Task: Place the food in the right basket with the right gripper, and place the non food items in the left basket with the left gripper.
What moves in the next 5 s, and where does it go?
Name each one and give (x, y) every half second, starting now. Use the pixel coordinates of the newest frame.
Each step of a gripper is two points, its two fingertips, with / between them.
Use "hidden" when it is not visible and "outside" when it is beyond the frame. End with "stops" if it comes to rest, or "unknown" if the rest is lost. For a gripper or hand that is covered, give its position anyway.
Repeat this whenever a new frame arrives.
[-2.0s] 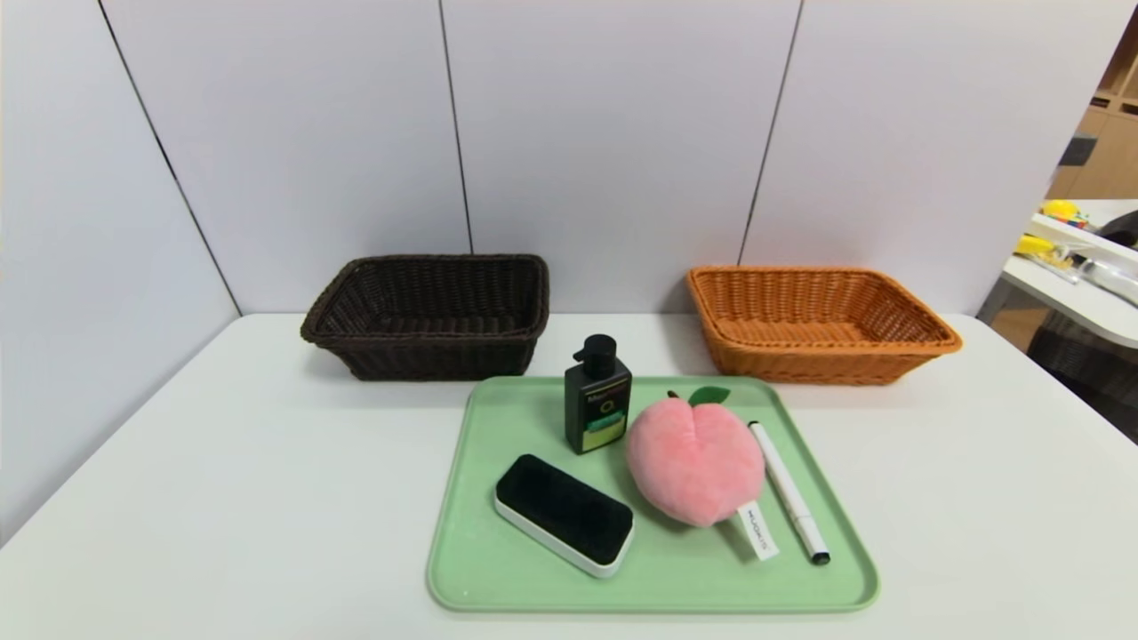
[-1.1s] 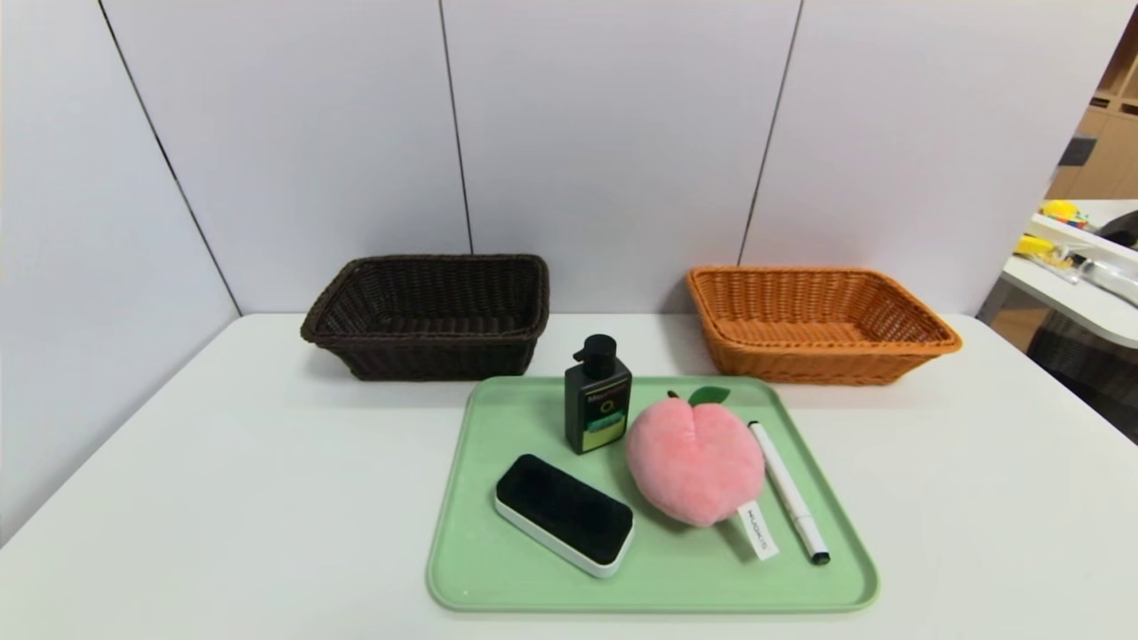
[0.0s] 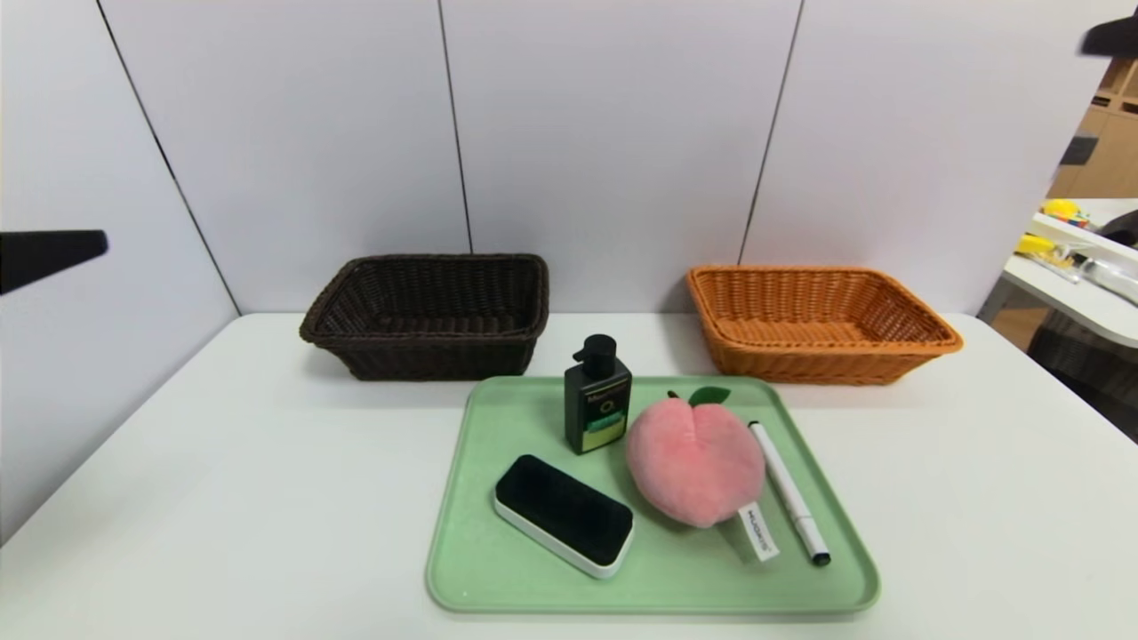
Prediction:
pink plush peach: (695, 460) (695, 460) (695, 460) (695, 460) (697, 460) (701, 461) (704, 463) (710, 460) (713, 456) (718, 449) (748, 421)
left gripper: (107, 242)/(103, 236) (255, 347)/(252, 341) (279, 375)/(276, 370) (295, 399)/(291, 393) (301, 420)/(297, 415) (296, 436)/(293, 430) (293, 445)/(262, 434) (292, 452)/(178, 425) (290, 452)/(176, 425) (282, 452)/(167, 424) (275, 446)/(161, 416)
right gripper: (1078, 46)/(1136, 80) (747, 301)/(863, 348) (697, 362)/(814, 407) (667, 409)/(781, 450) (645, 440)/(757, 475) (643, 448)/(754, 478) (641, 458)/(751, 486) (647, 462)/(748, 487) (657, 462)/(745, 483) (672, 459)/(749, 475) (697, 432)/(785, 449)

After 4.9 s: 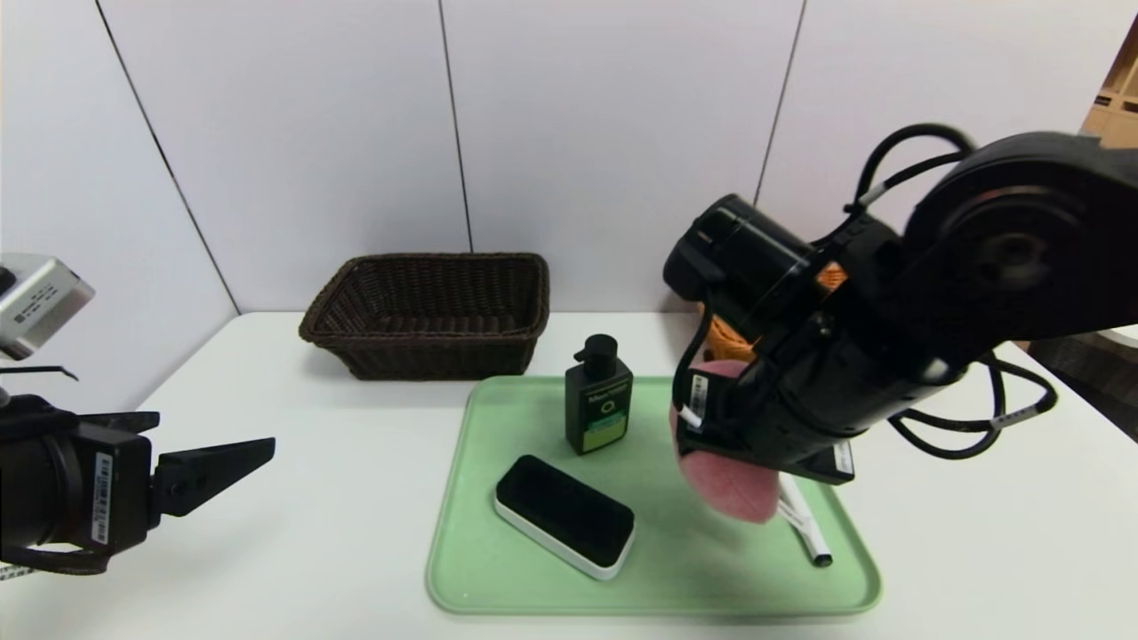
pink plush peach: (731, 439) (859, 302) (903, 245) (874, 258) (844, 270) (820, 281) (799, 291) (779, 301) stops
left gripper: (274, 448)/(160, 418) (280, 433)/(166, 404) (285, 427)/(171, 399) (289, 428)/(175, 399) (293, 428)/(180, 400) (296, 428)/(182, 400) (296, 427)/(182, 400) (297, 427)/(183, 400) (288, 414)/(173, 388) (284, 405)/(170, 377) (286, 402)/(174, 371)
right gripper: (681, 452)/(768, 468) (801, 306)/(893, 332) (847, 239)/(932, 275) (827, 242)/(896, 288) (808, 244)/(861, 301) (801, 245)/(847, 308) (801, 244)/(847, 312) (802, 244)/(848, 315) (769, 215)/(825, 295) (730, 229)/(808, 298) (699, 281)/(804, 324)

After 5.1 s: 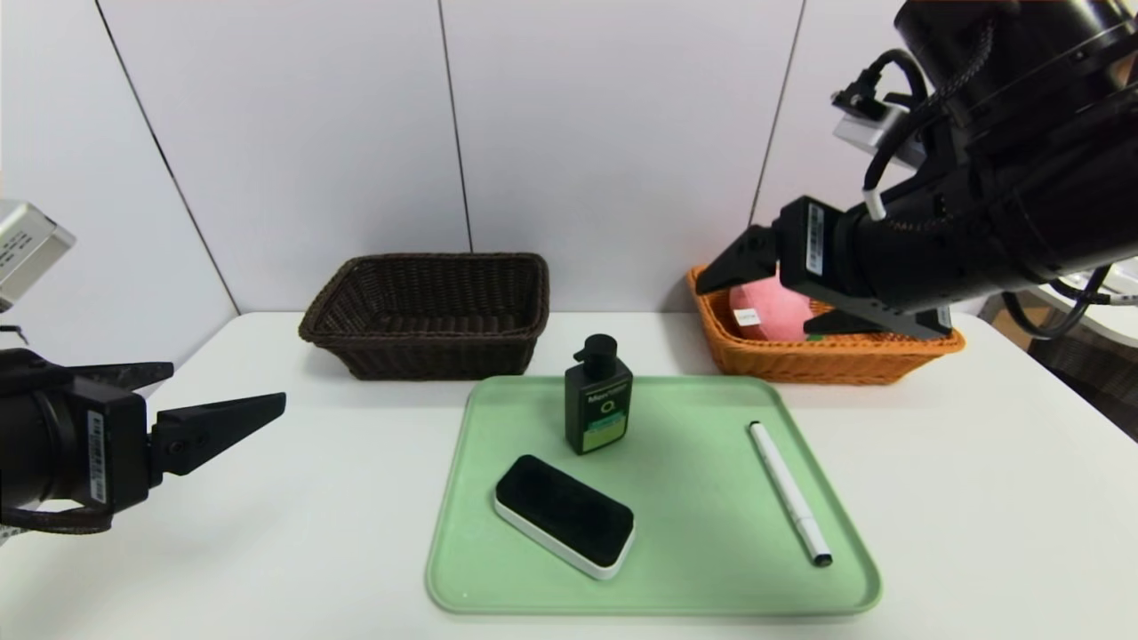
left gripper: (286, 402)/(174, 370) (291, 413)/(181, 380) (286, 418)/(174, 385) (275, 424)/(162, 389) (263, 428)/(149, 393) stops
right gripper: (695, 288)/(804, 327) (660, 405)/(759, 391) (589, 469)/(682, 433) (555, 513)/(643, 462) (535, 548)/(617, 485) (512, 561)/(597, 493) (512, 563)/(596, 498) (514, 562)/(597, 498) (517, 561)/(597, 498) (526, 553)/(590, 502) (533, 548)/(585, 505)

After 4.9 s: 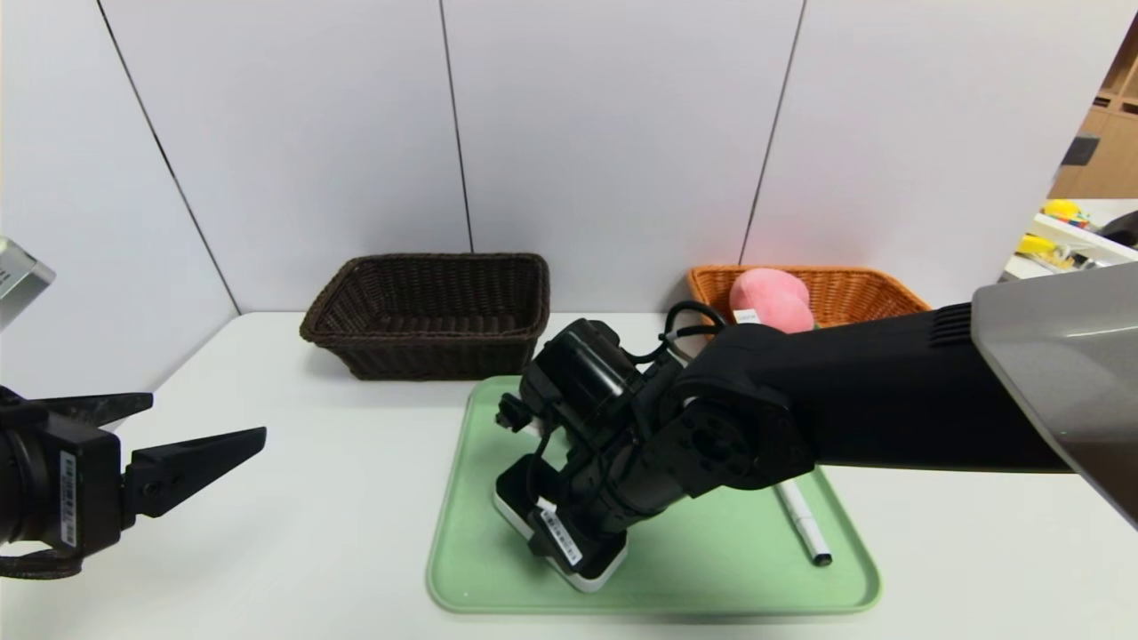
black and white board eraser: (562, 521) (559, 517) (548, 475) (481, 340) (478, 247) (489, 218) (507, 228) (505, 297) stops
left gripper: (265, 436)/(153, 400) (265, 432)/(151, 395) (267, 433)/(153, 396) (268, 444)/(155, 406) (252, 478)/(137, 437) (235, 503)/(118, 459) (219, 521)/(100, 475) (220, 518)/(103, 471) (255, 468)/(140, 417) (408, 403)/(305, 345) (565, 395)/(474, 334)
right gripper: (533, 548)/(585, 505) (532, 543)/(584, 501) (515, 498)/(571, 457) (446, 355)/(504, 322) (446, 269)/(503, 248) (458, 241)/(515, 227) (475, 249)/(532, 238) (465, 256)/(555, 248) (475, 174)/(564, 168) (627, 53)/(713, 41) outside

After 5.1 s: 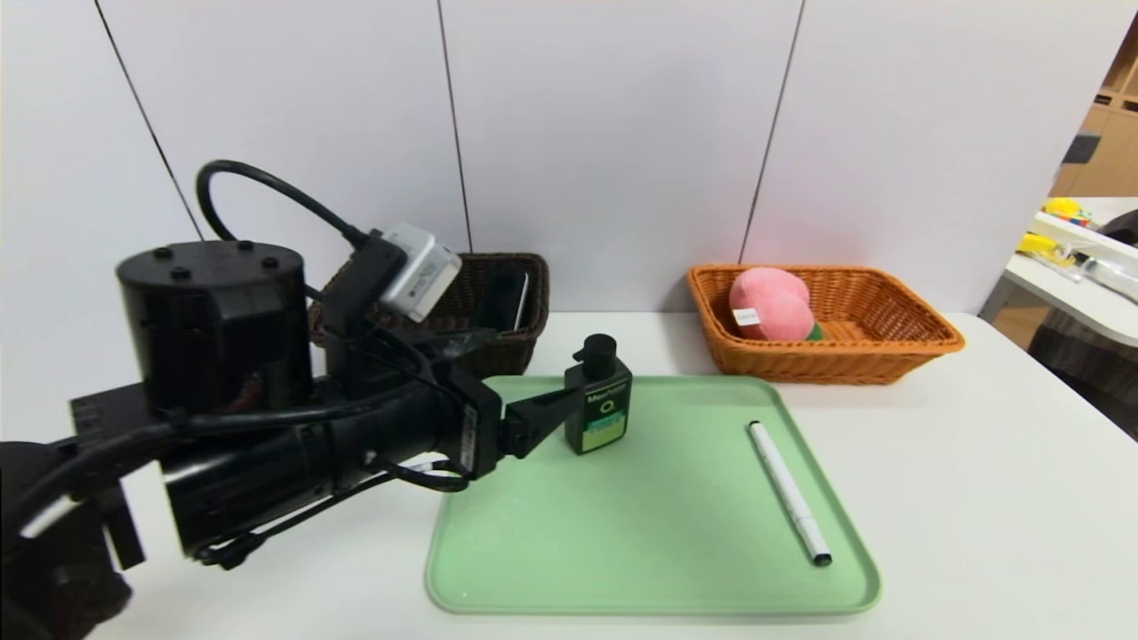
black pump bottle with green label: (597, 396) (597, 396) (597, 396) (597, 396) (597, 396) (597, 396) (597, 396) (595, 391) (592, 381) (557, 309) (501, 196)
left gripper: (585, 396)/(496, 334) (663, 420)/(579, 358) (654, 434)/(571, 372) (645, 420)/(564, 365) (647, 413)/(566, 362) (655, 410)/(573, 361) (648, 407)/(583, 369) (638, 399)/(584, 369) (629, 390)/(578, 362) (594, 318)/(540, 295) (541, 206)/(480, 188)
right gripper: outside (1006, 182)/(1086, 176) (1026, 213)/(1102, 208) (1059, 225)/(1128, 221) (1078, 249)/(1136, 245) (1089, 279)/(1136, 275) (1096, 301)/(1136, 297) outside outside outside (1074, 405)/(1136, 402)

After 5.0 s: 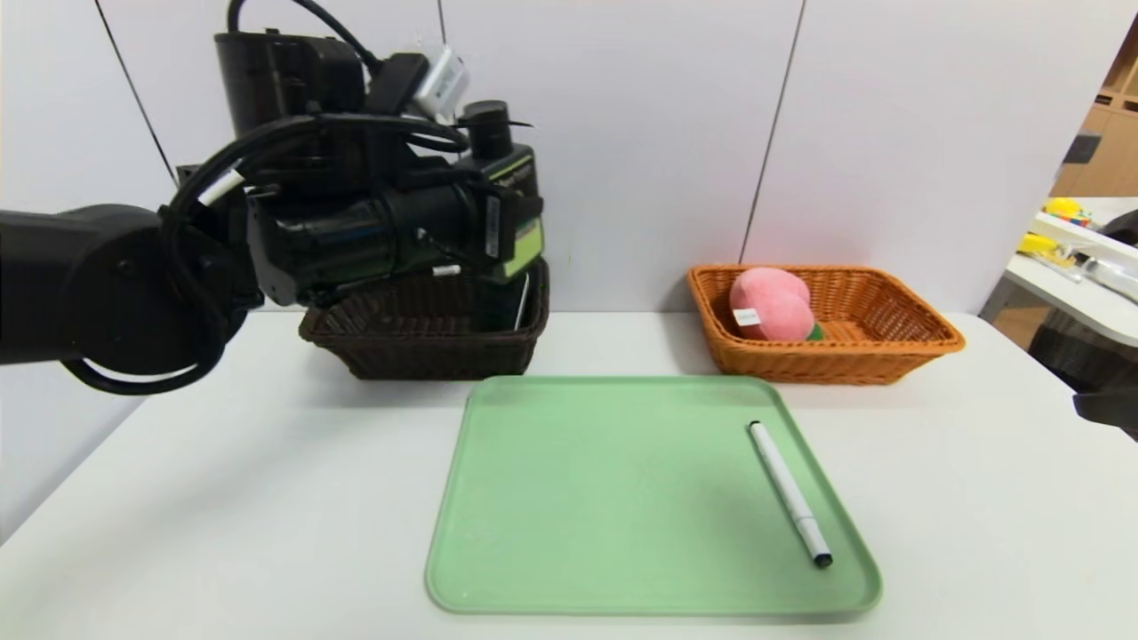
black pump bottle with green label: (501, 196) (403, 211) (391, 249) (402, 274) (407, 297) stops
left gripper: (541, 206)/(480, 188) (436, 218)/(383, 205) (421, 256)/(370, 244) (428, 278)/(378, 265) (445, 293)/(365, 272) (442, 243)/(361, 226) (404, 175)/(319, 165) (317, 194)/(216, 175) (226, 325)/(108, 282) (252, 386)/(140, 330) (395, 372)/(290, 313)
right gripper: (1074, 405)/(1136, 402) (1068, 404)/(1136, 400) (1063, 411)/(1136, 407) (1061, 409)/(1136, 405) (1053, 405)/(1131, 402) (1050, 407)/(1128, 403) (1039, 378)/(1118, 374) (990, 335)/(1073, 330) (899, 362)/(988, 352) (866, 379)/(953, 366) (914, 389)/(1001, 375)

